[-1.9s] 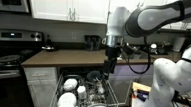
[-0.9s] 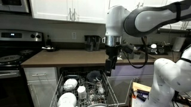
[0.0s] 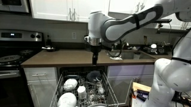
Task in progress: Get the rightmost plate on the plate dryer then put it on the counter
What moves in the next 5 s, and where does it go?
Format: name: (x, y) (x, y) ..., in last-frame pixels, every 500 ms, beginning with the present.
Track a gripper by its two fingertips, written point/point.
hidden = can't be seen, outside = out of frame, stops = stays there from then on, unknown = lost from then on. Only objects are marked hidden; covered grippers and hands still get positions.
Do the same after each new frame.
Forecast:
gripper: (96, 60)/(95, 67) (90, 65)/(88, 71) (87, 73)/(86, 79) (88, 78)/(87, 84) (88, 78)/(87, 85) (86, 84)/(86, 91) (83, 91)/(83, 97) (83, 96)/(83, 103) (87, 100)/outside (90, 101)/outside (91, 100)/(90, 106)

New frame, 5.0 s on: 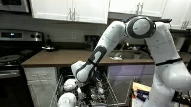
light gray plate: (97, 106) (96, 106) (95, 106) (95, 106) (93, 105) (93, 104) (94, 102) (94, 100) (95, 95) (96, 88) (96, 86)
gripper: (91, 100)/(90, 106) (92, 101)/(92, 105) (92, 103)/(92, 103) (92, 102)/(92, 103) (91, 101)/(91, 101) (92, 98)/(91, 98) (92, 97)/(92, 97) (93, 96)/(93, 96) (94, 92)/(94, 92) (95, 83)/(95, 84) (95, 83)/(95, 84)

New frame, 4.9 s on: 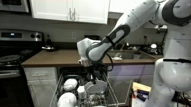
light gray plate: (96, 87) (95, 84) (94, 81) (93, 79) (93, 78) (92, 77) (91, 74) (92, 71) (93, 69) (94, 66) hidden
gripper: (95, 83)/(95, 84) (94, 82)/(94, 82) (93, 79)/(93, 80) (92, 77)/(92, 77) (92, 77)/(92, 78) (91, 76)/(92, 76) (91, 73)/(91, 74) (92, 71)/(92, 71) (93, 69)/(93, 69) (94, 66)/(94, 67) (95, 65)/(95, 65)

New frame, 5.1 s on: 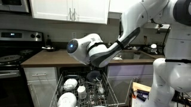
gripper: (95, 64)/(95, 65) (95, 62)/(95, 63) (95, 63)/(95, 63) (96, 63)/(96, 64) (95, 61)/(95, 62) (93, 60)/(93, 61) (93, 60)/(93, 61) (93, 61)/(93, 61) (93, 61)/(93, 61) (93, 60)/(93, 61) (92, 59)/(92, 60)

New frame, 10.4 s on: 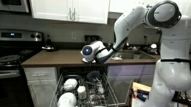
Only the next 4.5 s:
gripper: (91, 60)/(91, 63) (92, 60)/(92, 62) (93, 59)/(92, 63) (93, 59)/(92, 64) (93, 58)/(93, 63) (94, 58)/(94, 63) (95, 57)/(94, 62) (94, 58)/(93, 63) (90, 59)/(90, 64) (87, 61)/(88, 68)

